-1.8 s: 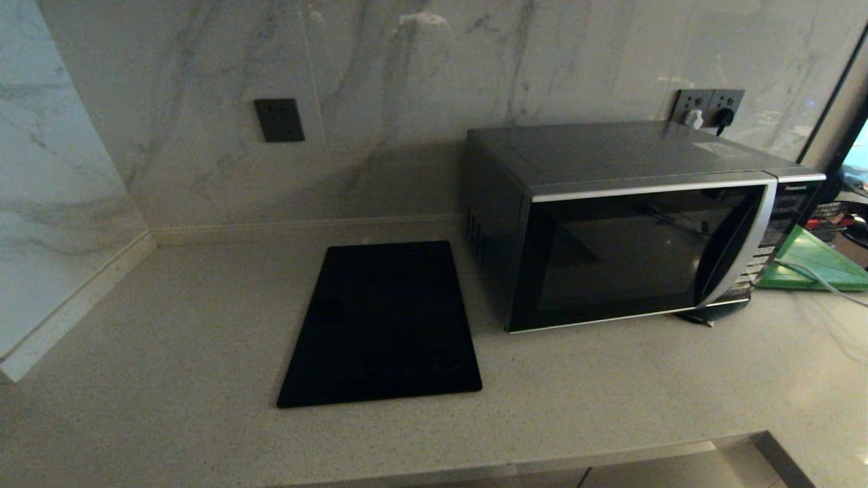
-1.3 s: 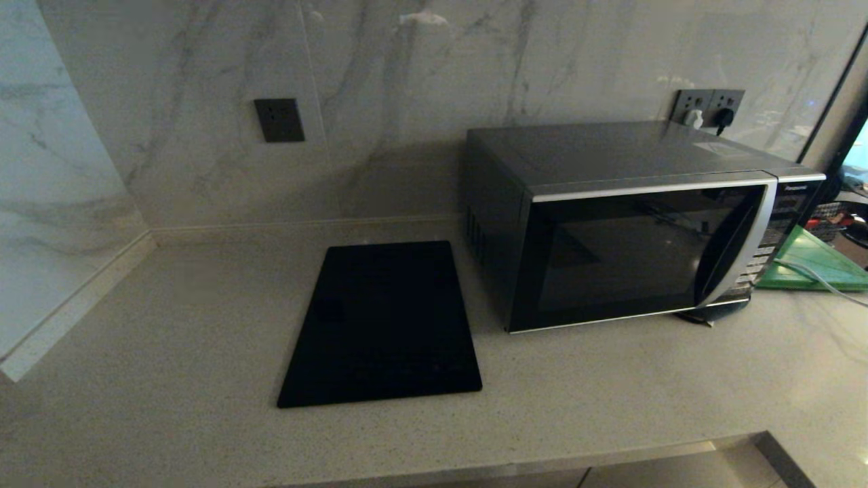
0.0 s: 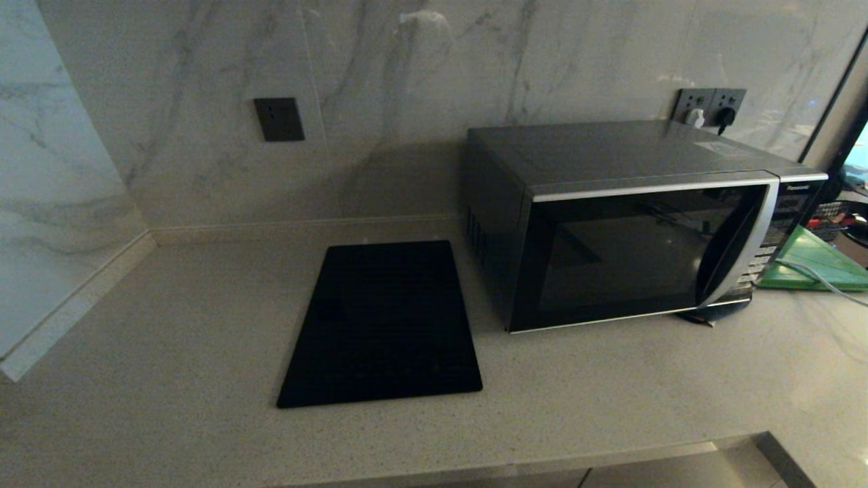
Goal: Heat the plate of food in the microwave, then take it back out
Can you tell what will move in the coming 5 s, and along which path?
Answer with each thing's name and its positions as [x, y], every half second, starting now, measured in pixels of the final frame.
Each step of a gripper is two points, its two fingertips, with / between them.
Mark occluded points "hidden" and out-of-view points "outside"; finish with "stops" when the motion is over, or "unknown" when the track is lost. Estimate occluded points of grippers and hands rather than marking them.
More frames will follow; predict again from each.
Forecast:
robot's right gripper: outside outside outside [818, 268]/outside [788, 252]/outside [762, 257]/[857, 281] [744, 251]/[833, 273] [719, 241]/[796, 264] [722, 249]/[797, 269] stops

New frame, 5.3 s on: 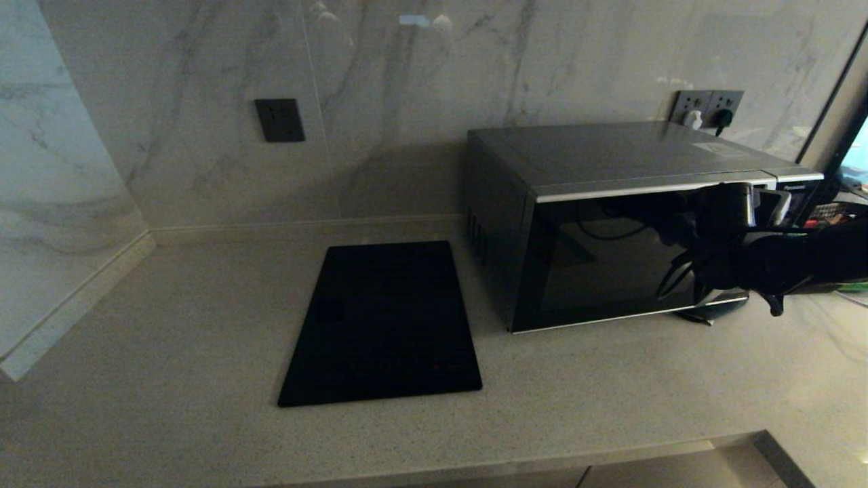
robot's right gripper: [724, 256]/[795, 275] [734, 254]/[808, 273] [727, 252]/[798, 271] [716, 255]/[785, 273] [703, 259]/[770, 275] [699, 257]/[766, 273] [705, 252]/[773, 269] [714, 248]/[773, 263] [739, 257]/[743, 257] [740, 260]/[742, 260] [747, 263]/[749, 264]

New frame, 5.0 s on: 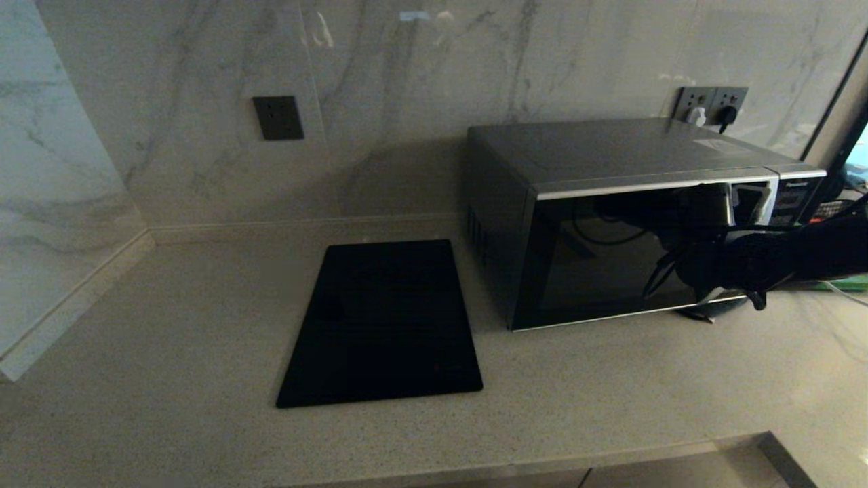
microwave door: [640, 252] [643, 252] [648, 253] [655, 256] stops
robot's right gripper: [747, 263]/[749, 264] [761, 269]/[763, 270] [772, 271]/[774, 271] [785, 271]/[787, 272] [779, 273]/[781, 273] [788, 276]/[790, 276] [775, 271]/[806, 279] [777, 258]/[848, 277] [847, 228]/outside outside outside

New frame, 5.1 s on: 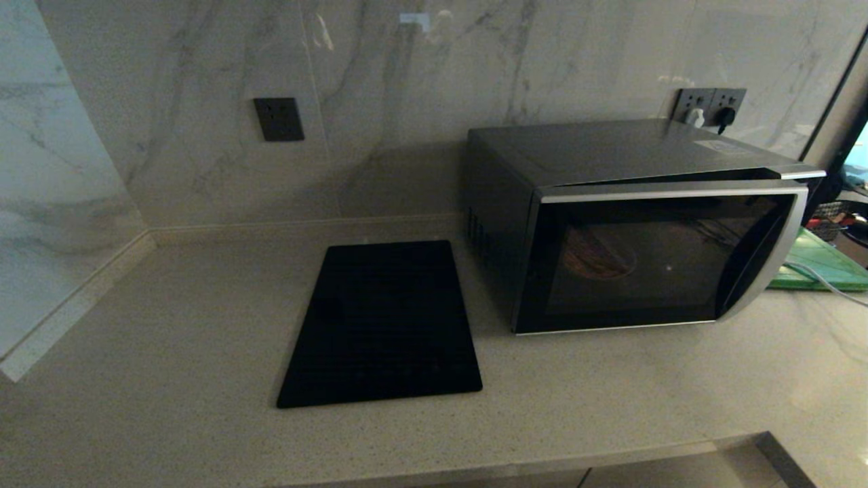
robot's right gripper: outside [806, 152]/outside [830, 171]/[844, 174] [858, 183]/[860, 183] [835, 158]/[837, 159] [794, 172]/[796, 173] [782, 178]/[783, 179] [772, 172]/[774, 173] [768, 175]/[769, 175] [770, 176]/[772, 177] [781, 183]/[783, 184]

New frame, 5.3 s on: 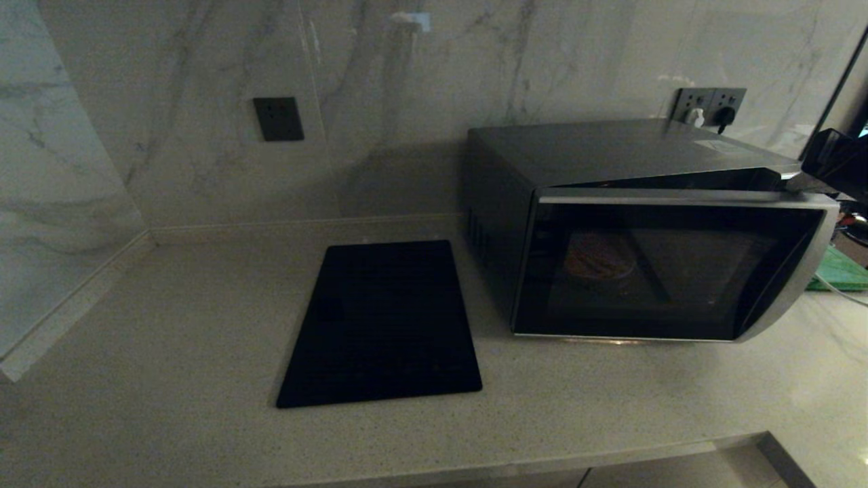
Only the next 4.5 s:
microwave door: [671, 267] [693, 290] [701, 314] [703, 335] [690, 358] [668, 376] [643, 384] [622, 390] [630, 389] [629, 389]
robot's right gripper: [784, 195]/[786, 196] [788, 216]/[789, 217] [791, 231]/[792, 232] [798, 266]/[800, 267] [808, 303]/[810, 303] [806, 339]/[808, 340] [800, 352]/[801, 352] [803, 361]/[805, 361] [833, 298]/[835, 299] [820, 254]/[822, 255]

